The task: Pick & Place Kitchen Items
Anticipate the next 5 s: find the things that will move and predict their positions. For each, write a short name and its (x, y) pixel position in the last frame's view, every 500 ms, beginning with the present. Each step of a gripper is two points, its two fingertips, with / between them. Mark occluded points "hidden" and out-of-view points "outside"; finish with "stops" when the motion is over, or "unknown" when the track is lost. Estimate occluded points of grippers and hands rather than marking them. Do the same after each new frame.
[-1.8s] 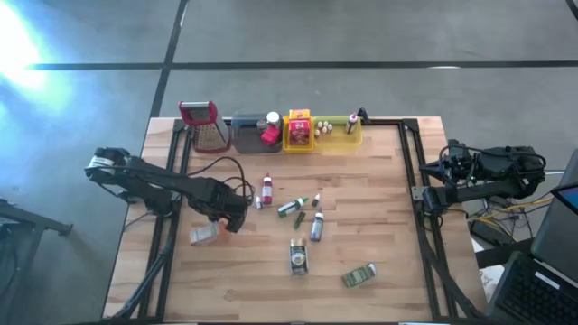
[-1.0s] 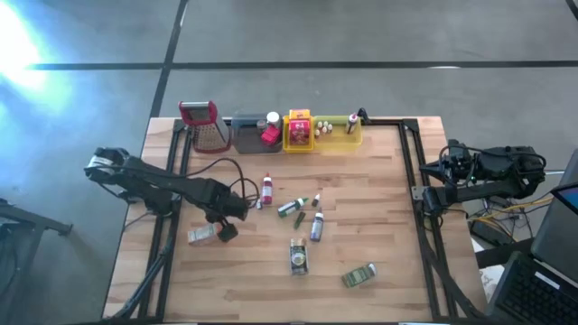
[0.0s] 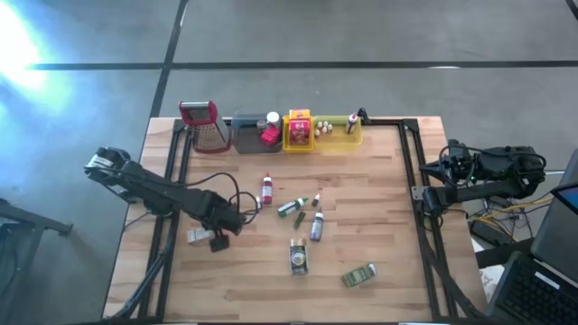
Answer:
robot's left gripper: (216, 217)/(221, 239) (219, 220)/(223, 237) (221, 219)/(225, 233) (233, 209)/(237, 220) (256, 187)/(260, 200) (283, 174)/(286, 186) (296, 157)/(298, 169) (273, 163)/(275, 175) (227, 179)/(232, 193) (215, 192)/(223, 214) (209, 204)/(218, 225)

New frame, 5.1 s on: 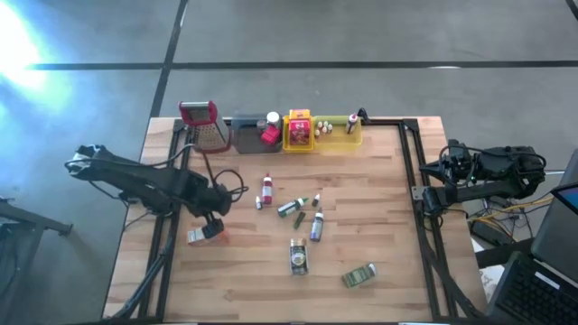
robot's left gripper: (209, 206)/(218, 228) (206, 213)/(216, 235) (202, 218)/(212, 239) (200, 218)/(210, 240) (209, 211)/(216, 235) (213, 213)/(218, 236) (207, 212)/(217, 233) (201, 218)/(218, 232) stops

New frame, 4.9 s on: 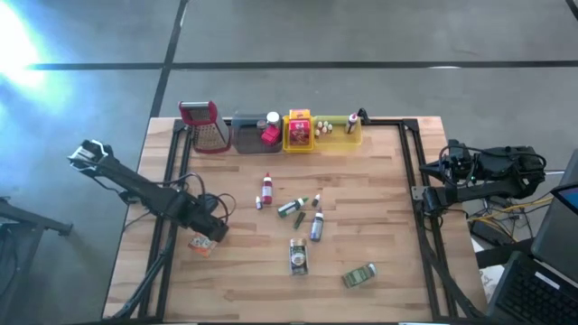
orange box: (204, 240) (205, 240) (208, 238) (209, 238) (209, 238) (210, 238) (211, 238) (214, 235) (230, 220) (246, 205) (255, 208)
robot's left gripper: (202, 220)/(220, 231) (202, 217)/(220, 231) (206, 218)/(224, 231) (208, 219)/(226, 232) (211, 219)/(228, 233) (211, 218)/(227, 233) (211, 217)/(229, 230) (216, 219)/(230, 230) (231, 211)/(243, 223) (251, 185)/(261, 203) (260, 192)/(266, 212)

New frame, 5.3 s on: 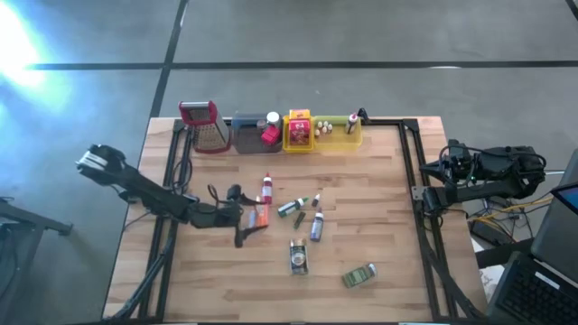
orange box: (258, 216) (267, 225) (268, 227) (266, 224) (265, 221) (266, 223) (266, 224) (266, 224) (266, 224) hidden (261, 224)
robot's left gripper: (265, 205)/(267, 227) (274, 215)/(274, 237) (276, 216)/(275, 237) (274, 213)/(274, 235) (273, 210)/(273, 234) (272, 209)/(269, 235) (267, 192)/(272, 216) (258, 191)/(273, 208) (263, 198)/(283, 208) (247, 203)/(272, 210) (242, 214)/(266, 220)

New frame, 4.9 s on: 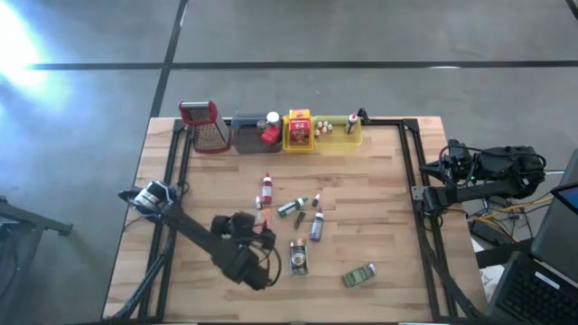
orange box: (262, 224) (255, 222) (248, 220) stops
small dropper bottle with white cap: (258, 203) (258, 195) (258, 186) (259, 181) (261, 180) (261, 180) hidden hidden (261, 180) (261, 180) hidden
robot's left gripper: (241, 211)/(265, 219) (251, 222)/(272, 228) (249, 227)/(270, 236) (237, 224)/(258, 236) (234, 219)/(255, 221) (237, 184)/(257, 195) (252, 174)/(268, 185) (253, 162)/(267, 177) (250, 154)/(268, 160) (256, 176)/(276, 179) (264, 187)/(285, 189)

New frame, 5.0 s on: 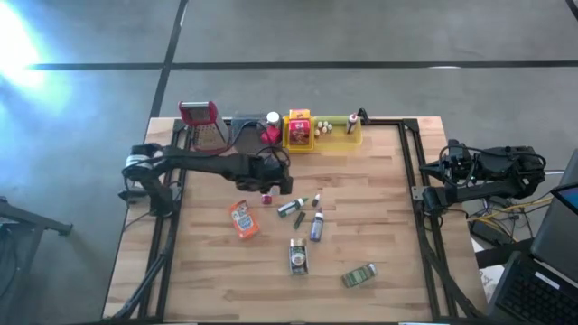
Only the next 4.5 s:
red squeeze bottle: (267, 190) (267, 190) (267, 190) (267, 190) (267, 190) (272, 191) (289, 181) (314, 162) (319, 164) (316, 167)
robot's left gripper: (264, 187)/(285, 189) (259, 186)/(280, 187) (259, 187)/(280, 188) (260, 184)/(276, 184) (263, 184)/(273, 185) (265, 187)/(274, 188) (295, 168)/(302, 171) (324, 146)/(329, 154) (322, 156)/(326, 164) (318, 158)/(323, 165)

